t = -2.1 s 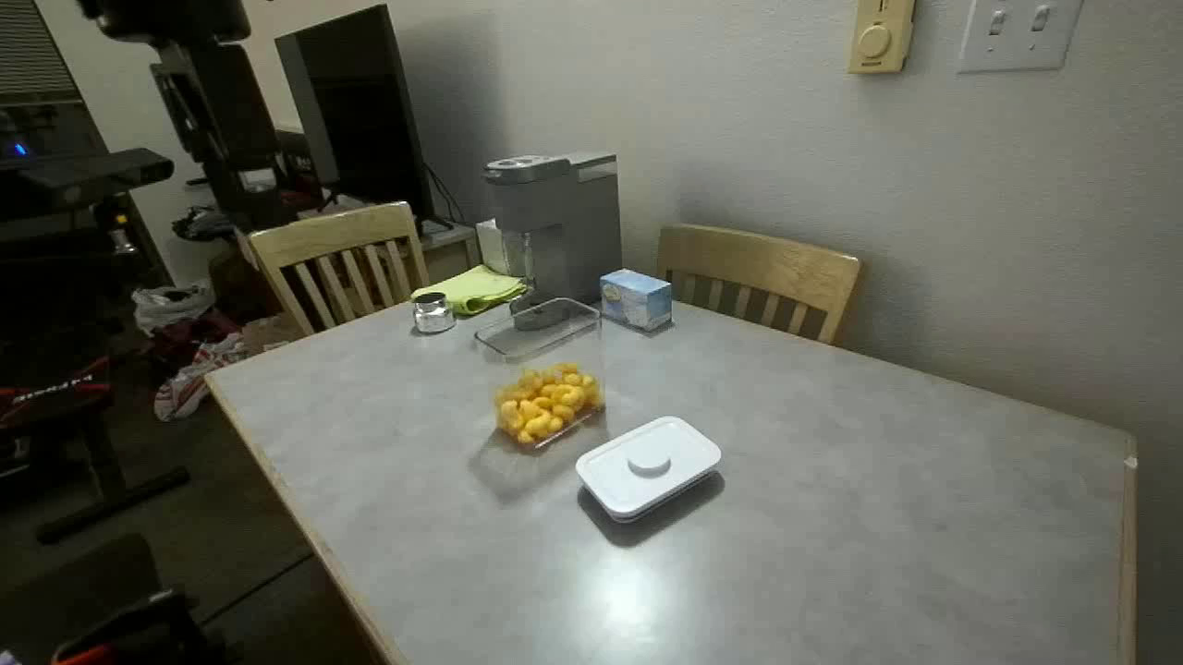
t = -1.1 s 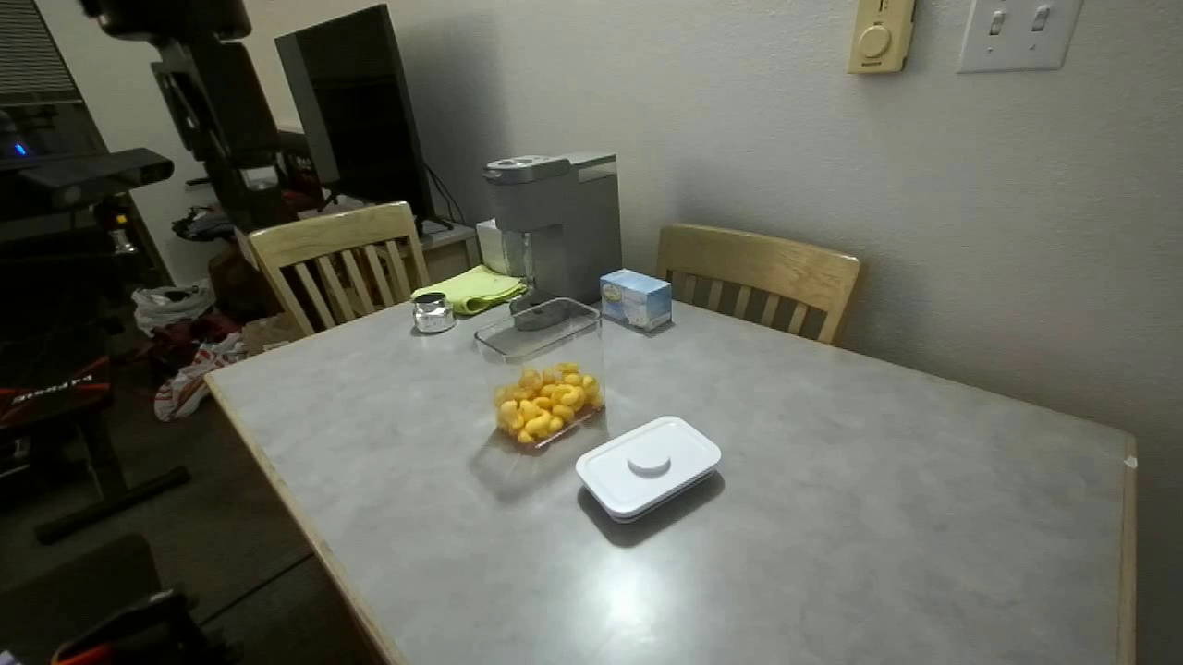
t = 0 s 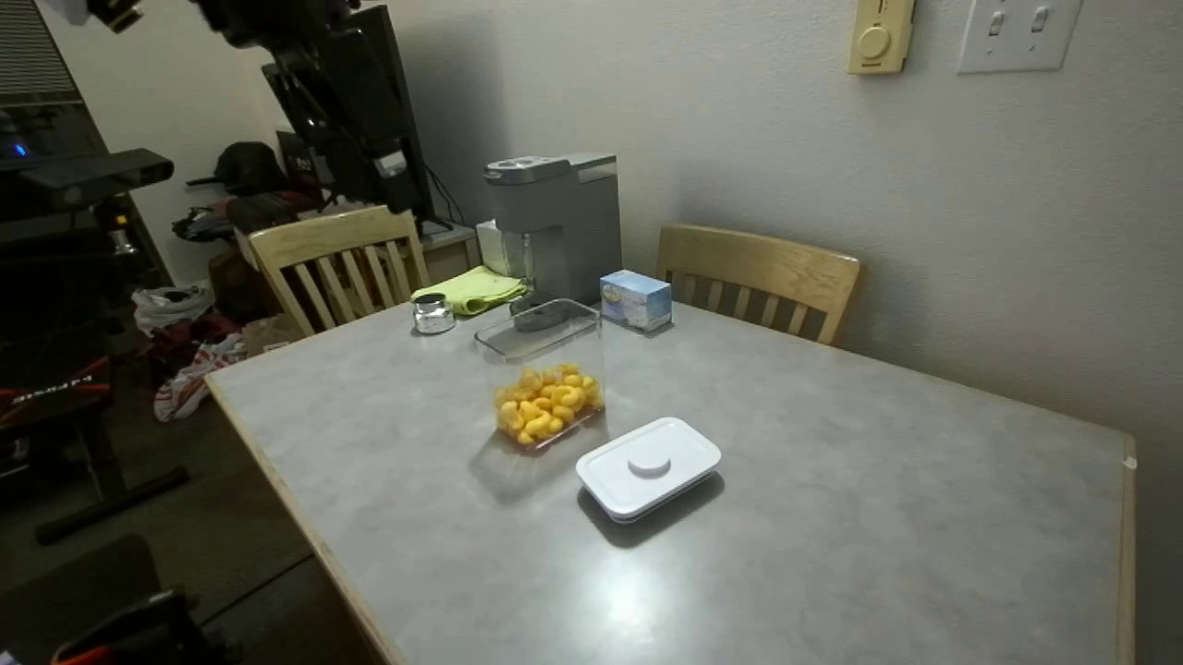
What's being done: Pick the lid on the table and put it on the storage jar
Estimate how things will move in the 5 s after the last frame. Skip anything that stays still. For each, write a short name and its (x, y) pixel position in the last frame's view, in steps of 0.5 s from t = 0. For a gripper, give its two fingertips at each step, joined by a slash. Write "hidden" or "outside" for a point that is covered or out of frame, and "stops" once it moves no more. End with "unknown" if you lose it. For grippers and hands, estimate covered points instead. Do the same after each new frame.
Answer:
gripper: (408, 201)/(363, 194) (402, 195)/(357, 189) (435, 212)/(391, 201) (523, 274)/(463, 254) (563, 316)/(486, 290) (570, 313)/(493, 289) (593, 327)/(522, 304) (638, 334)/(570, 315) (678, 343)/(612, 324) (688, 394)/(627, 366) (656, 426)/(602, 388)

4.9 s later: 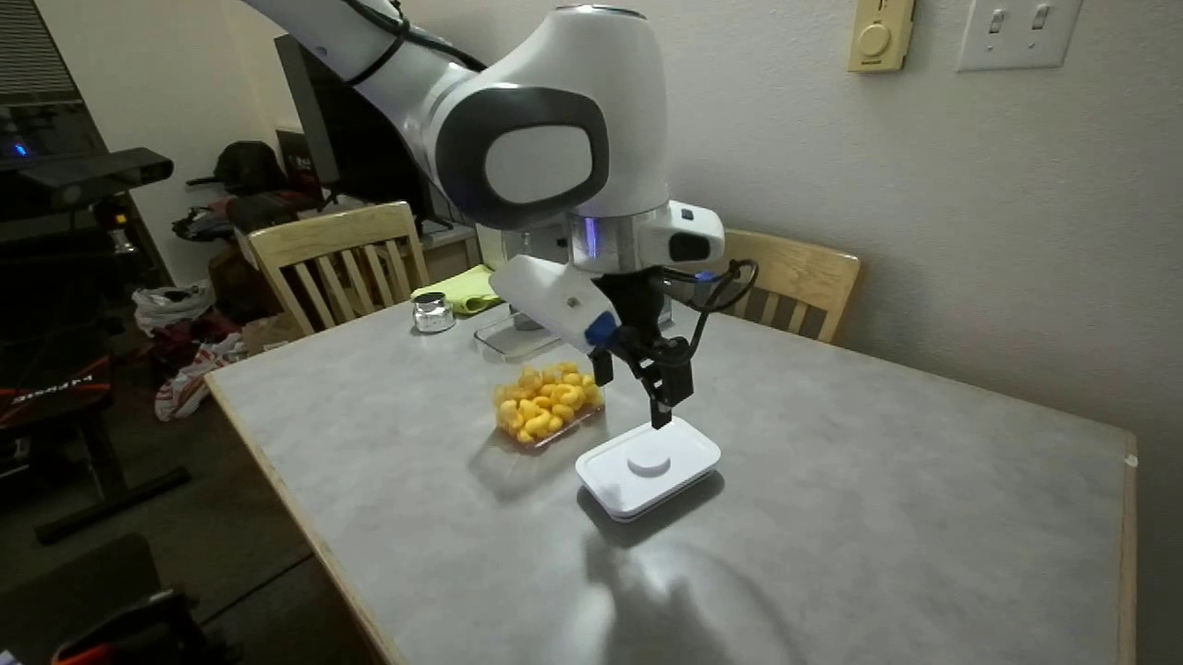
gripper: (660, 423)/(605, 386) (656, 426)/(603, 389) (659, 436)/(607, 398) (679, 452)/(629, 413) (695, 464)/(646, 426) (705, 459)/(660, 418) (709, 460)/(667, 417) (710, 459)/(670, 416) (702, 453)/(663, 411) (700, 436)/(660, 397) (693, 451)/(656, 408)

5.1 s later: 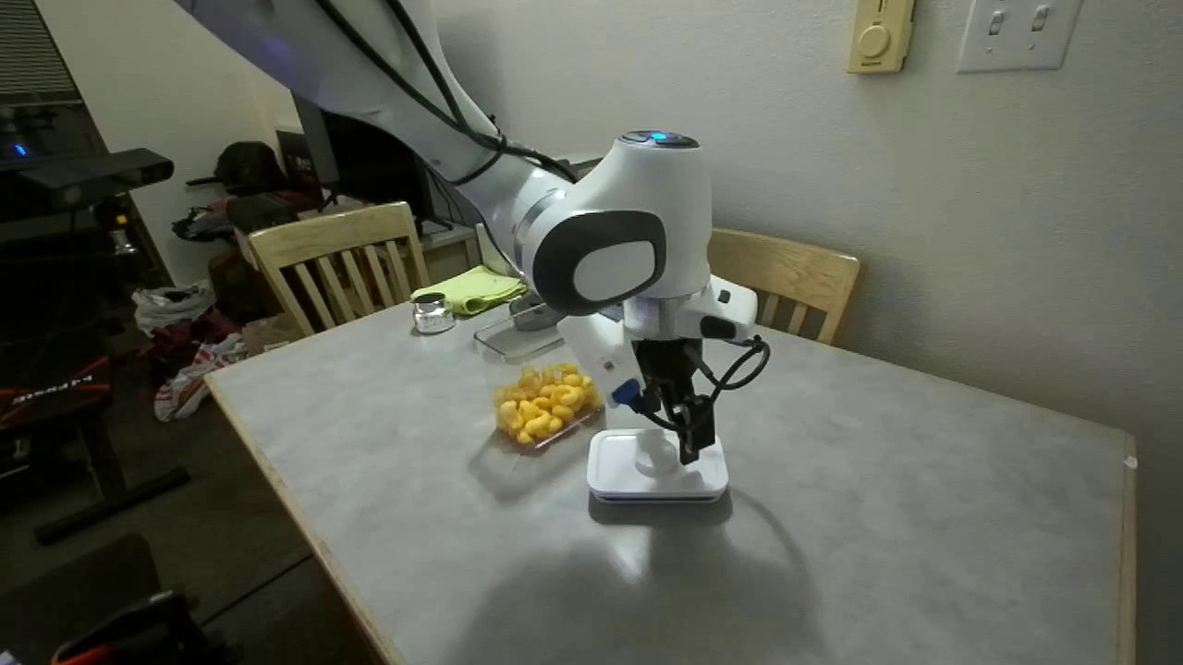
gripper: (688, 459)/(652, 414) (665, 478)/(631, 429) (648, 479)/(614, 431) (647, 474)/(611, 428) (654, 474)/(614, 428) (664, 468)/(624, 424) (678, 468)/(637, 425) (685, 466)/(655, 434) (693, 468)/(652, 425) (695, 473)/(659, 432) (693, 480)/(656, 434)

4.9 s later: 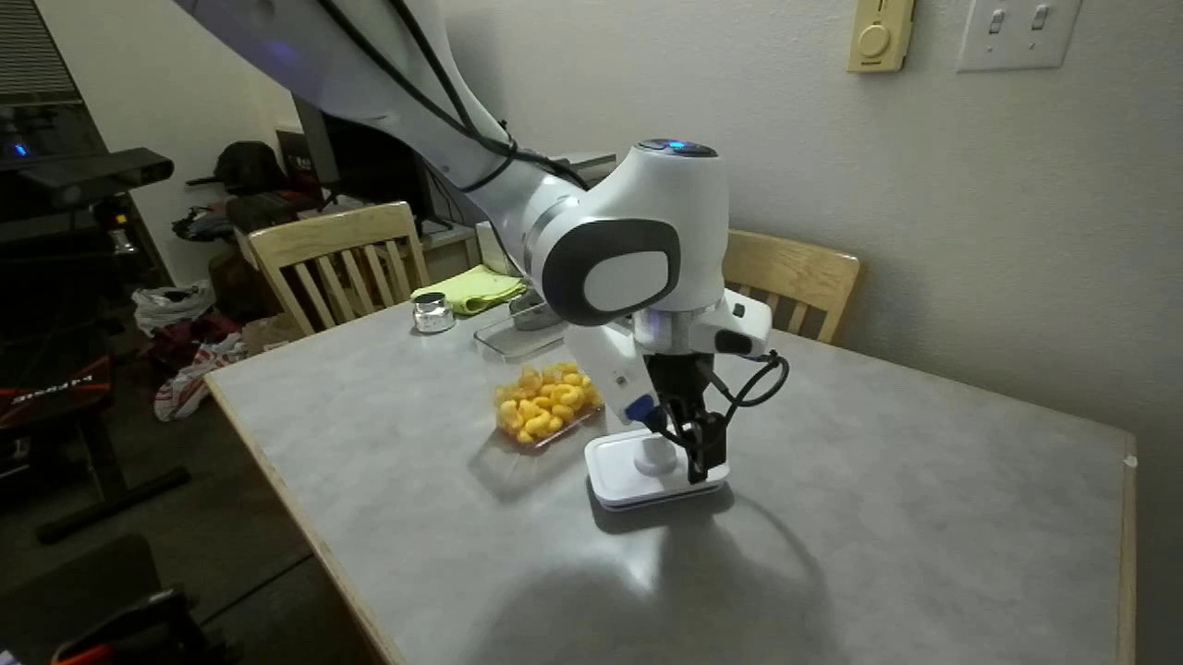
white rectangular lid: (656, 467) (656, 467) (656, 465) (656, 465) (658, 458) (668, 428) (677, 391) (682, 354) (688, 317) (670, 301) (625, 287)
gripper: (696, 479)/(658, 433) (686, 482)/(650, 438) (676, 467)/(655, 442) (675, 467)/(654, 442) (677, 462)/(656, 437) (689, 429)/(667, 405) (698, 390)/(674, 368) (705, 350)/(678, 332) (713, 311)/(683, 296) (702, 297)/(672, 284) (641, 279)/(617, 266)

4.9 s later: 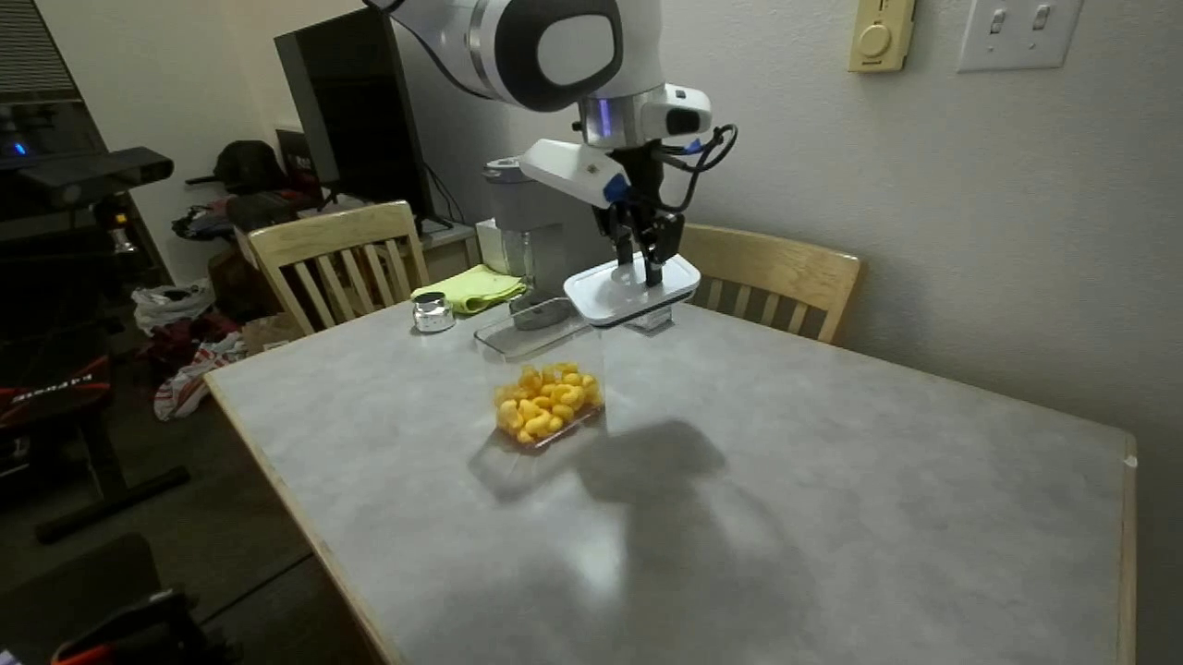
white rectangular lid: (632, 290) (606, 280) (580, 269) (558, 285) (540, 299) (537, 298) (542, 299) (548, 302) (552, 306) (543, 311) (529, 316)
gripper: (655, 283)/(629, 270) (632, 262)/(609, 251) (605, 255)/(583, 247) (572, 288)/(545, 280) (564, 289)/(531, 283) (563, 291)/(534, 282) (567, 291)/(540, 283) (571, 293)/(544, 285) (577, 296)/(550, 288) (569, 301)/(542, 293) (554, 306)/(527, 297)

